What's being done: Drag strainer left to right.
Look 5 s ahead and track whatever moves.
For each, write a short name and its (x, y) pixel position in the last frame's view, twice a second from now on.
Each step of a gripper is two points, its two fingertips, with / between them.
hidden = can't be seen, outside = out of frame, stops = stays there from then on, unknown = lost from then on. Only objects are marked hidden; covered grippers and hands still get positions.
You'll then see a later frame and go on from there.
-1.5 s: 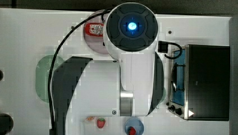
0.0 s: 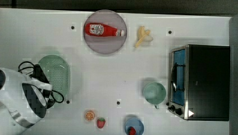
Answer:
green oval strainer: (53, 79) (53, 79) (53, 79) (57, 81) (67, 81) (80, 79) (97, 78) (113, 80) (124, 80) (127, 80) (130, 81)
gripper: (50, 100)/(42, 84) (50, 96)/(48, 79) (60, 91)/(60, 75) (71, 91)/(71, 76) (79, 93)/(79, 78) (93, 88)/(95, 73) (110, 86)/(112, 72) (123, 88)/(125, 73) (137, 88)/(138, 73) (142, 89)/(140, 74) (134, 87)/(127, 71)

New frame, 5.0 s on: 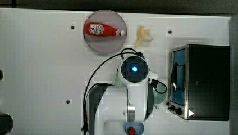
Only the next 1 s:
gripper: (134, 88)/(126, 71) (140, 99)/(125, 79) (143, 114)/(127, 92)

